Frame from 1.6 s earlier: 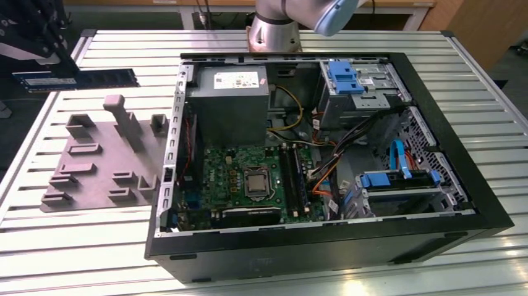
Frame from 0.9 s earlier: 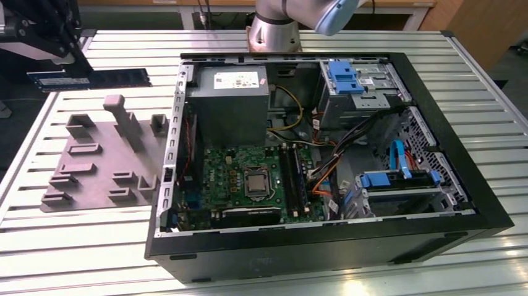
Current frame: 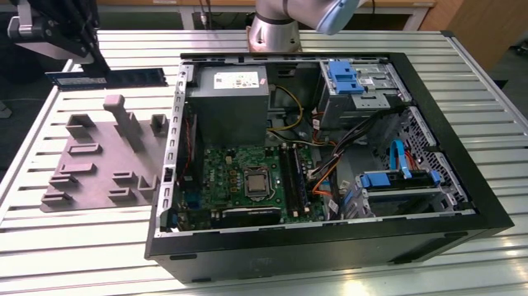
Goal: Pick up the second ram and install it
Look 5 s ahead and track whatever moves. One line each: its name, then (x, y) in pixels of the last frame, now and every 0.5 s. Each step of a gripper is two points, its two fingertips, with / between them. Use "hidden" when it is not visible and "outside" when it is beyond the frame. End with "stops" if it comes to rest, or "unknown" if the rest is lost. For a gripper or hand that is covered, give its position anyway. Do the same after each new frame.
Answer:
blue RAM stick: (107, 79) (118, 79) (127, 79) (137, 79) (146, 79) (157, 79) (164, 79) (174, 79) (182, 78) (191, 78) (199, 78)
gripper: (104, 82)/(104, 83) (115, 82)/(114, 82) (125, 81)/(124, 82) (134, 81)/(134, 82) (144, 81)/(144, 82) (153, 81)/(152, 82) (161, 81)/(161, 82) (169, 81)/(169, 82) (178, 81)/(178, 82) (186, 81)/(186, 82) (194, 81)/(194, 82)

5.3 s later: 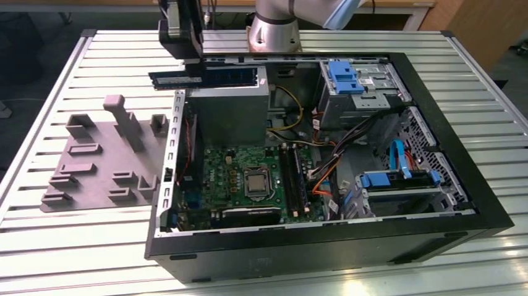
blue RAM stick: (204, 78) (212, 79) (220, 79) (228, 79) (234, 79) (239, 80) (243, 82) (245, 84) (248, 86) (251, 88) (253, 90)
gripper: (199, 81)/(199, 82) (207, 81)/(207, 82) (216, 81)/(216, 82) (225, 81)/(225, 82) (231, 82)/(231, 82) (235, 83)/(236, 83) (239, 84)/(239, 85) (241, 86)/(241, 86) (243, 87)/(243, 88) (246, 90)/(246, 90) (248, 92)/(248, 93)

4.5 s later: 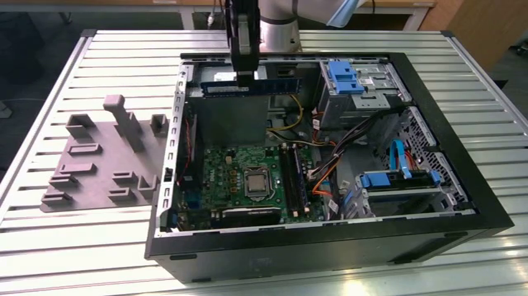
blue RAM stick: (251, 88) (253, 90) (255, 92) (257, 95) (259, 97) (260, 100) (260, 102) (261, 105) (262, 107) (262, 110) (263, 112)
gripper: (246, 90)/(246, 90) (248, 92)/(248, 93) (251, 94)/(251, 95) (253, 96)/(253, 97) (255, 98)/(255, 99) (256, 101)/(256, 101) (257, 103)/(257, 104) (258, 106)/(258, 107) (258, 109)/(258, 109) (259, 111)/(259, 112) (259, 114)/(259, 114)

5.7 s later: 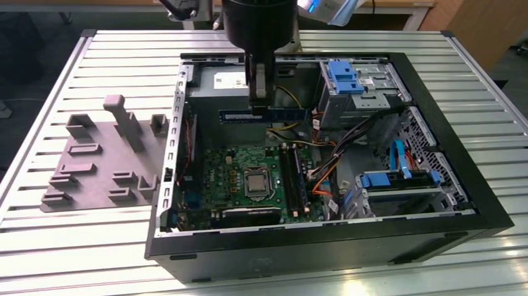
blue RAM stick: (263, 116) (264, 118) (265, 121) (265, 123) (265, 125) (265, 128) (266, 130) stops
gripper: (260, 117)/(260, 118) (260, 119)/(260, 120) (261, 122)/(261, 123) (261, 124)/(261, 125) (262, 126)/(262, 127) (262, 129)/(262, 129) (262, 131)/(262, 131) stops

